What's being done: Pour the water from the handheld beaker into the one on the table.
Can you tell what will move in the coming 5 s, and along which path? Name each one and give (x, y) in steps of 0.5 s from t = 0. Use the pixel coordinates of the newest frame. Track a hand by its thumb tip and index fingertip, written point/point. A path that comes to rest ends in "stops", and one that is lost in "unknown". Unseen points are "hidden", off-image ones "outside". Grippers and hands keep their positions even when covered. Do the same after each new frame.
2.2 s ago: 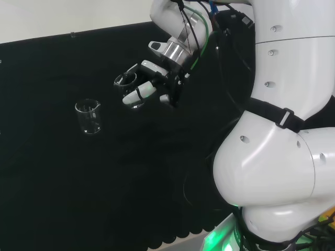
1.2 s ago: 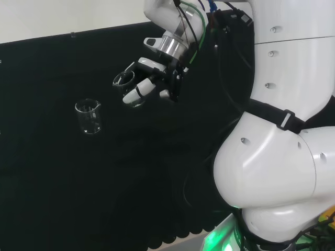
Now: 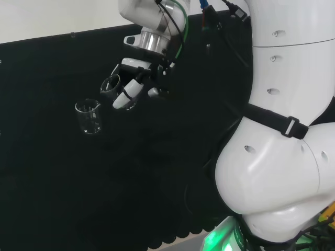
clear glass beaker: (118, 93) (116, 93) (113, 92) (112, 93) (111, 94) (111, 95) stops
white and black robot hand: (115, 106)/(107, 87) (111, 106)/(104, 87) (108, 107)/(102, 87) (107, 107)/(101, 87) (106, 109)/(100, 89) (107, 110)/(100, 90) stops

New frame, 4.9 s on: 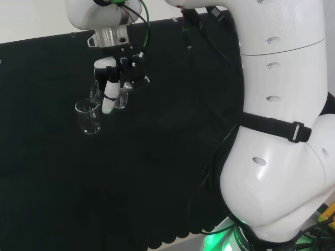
white and black robot hand: (106, 111)/(98, 92) (105, 112)/(98, 92) (105, 112)/(98, 93) (105, 113)/(97, 93) (106, 111)/(97, 92) (107, 110)/(97, 91) (112, 110)/(102, 91) (112, 110)/(102, 91) (108, 109)/(98, 90) (105, 109)/(94, 90) (104, 111)/(92, 92)

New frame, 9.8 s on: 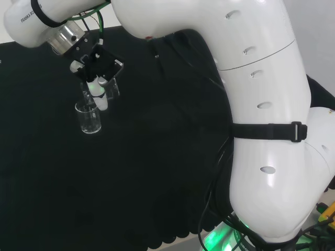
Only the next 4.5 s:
clear glass beaker: (100, 91) (100, 90) (98, 91) (97, 93) (95, 91) (96, 91) (99, 87) (107, 82) (114, 77) (115, 72)
white and black robot hand: (104, 108)/(90, 92) (104, 108)/(91, 91) (102, 108)/(88, 92) (101, 109)/(87, 93) (100, 109)/(86, 92) (100, 108)/(86, 91) (102, 104)/(89, 87) (107, 99)/(95, 80) (110, 95)/(103, 73) (109, 90)/(105, 67)

